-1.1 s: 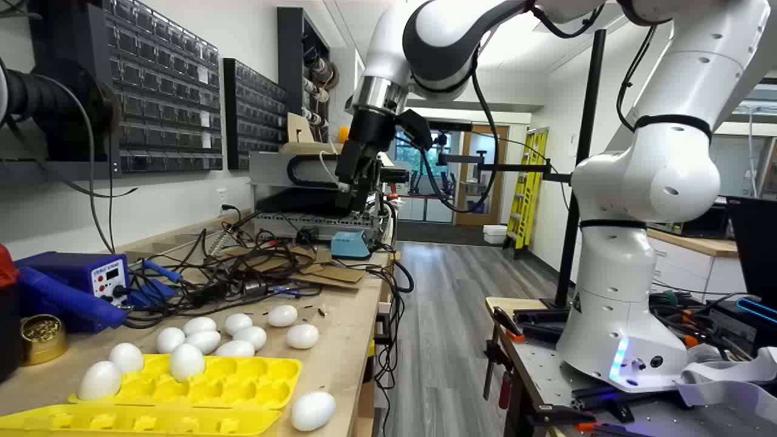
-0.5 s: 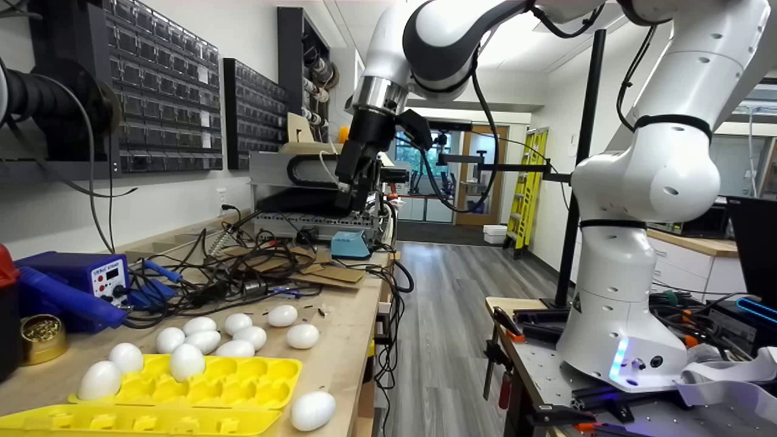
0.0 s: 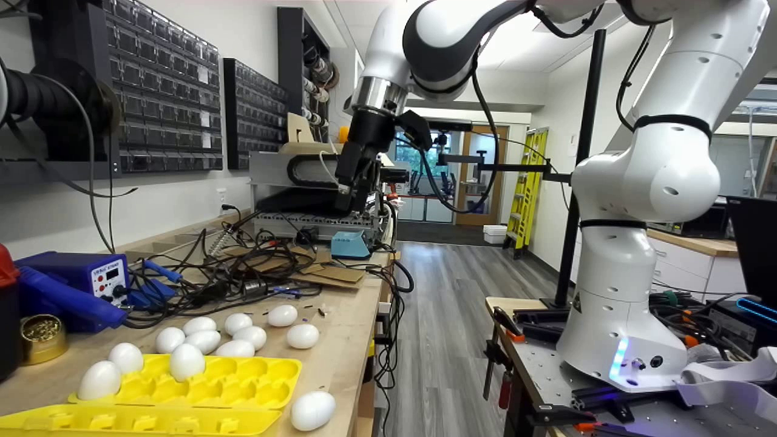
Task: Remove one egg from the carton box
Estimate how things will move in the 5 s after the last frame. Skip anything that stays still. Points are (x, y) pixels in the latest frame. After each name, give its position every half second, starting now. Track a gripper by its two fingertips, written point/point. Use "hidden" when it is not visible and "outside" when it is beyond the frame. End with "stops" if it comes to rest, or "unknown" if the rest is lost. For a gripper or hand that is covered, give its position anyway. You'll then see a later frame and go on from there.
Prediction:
gripper: (357, 210)/(341, 208) (341, 221)/(326, 224) (301, 236)/(285, 245) (270, 254)/(252, 269) (270, 255)/(252, 270) (272, 264)/(255, 281) (261, 275)/(244, 296) (238, 285)/(216, 308) (211, 298)/(184, 324) (200, 314)/(172, 343) (199, 325)/(171, 355)

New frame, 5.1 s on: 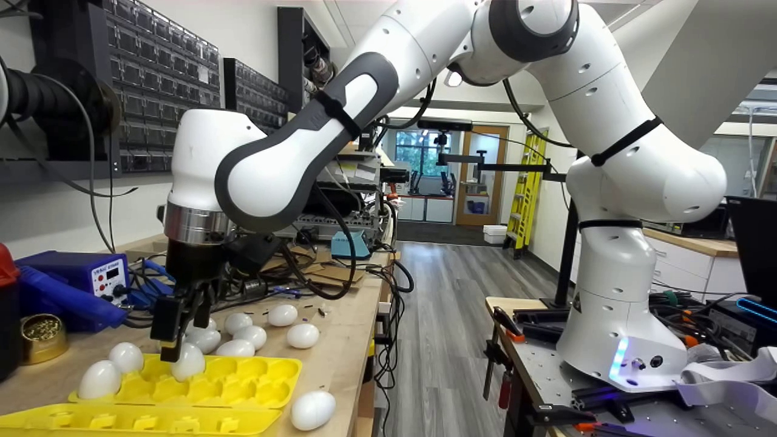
white egg: (187, 363) (187, 363) (183, 364) (177, 359) (170, 333) (179, 311) (199, 295) (215, 292) (223, 302) (205, 309) (200, 311)
gripper: (200, 326)/(172, 357) (200, 339)/(175, 369) (189, 357)/(174, 374) (185, 349)/(169, 365) (177, 325)/(160, 339) (184, 298)/(168, 310) (205, 283)/(191, 294) (223, 281)/(211, 292) (231, 295)/(219, 306) (232, 295)/(216, 310) (236, 288)/(211, 311)

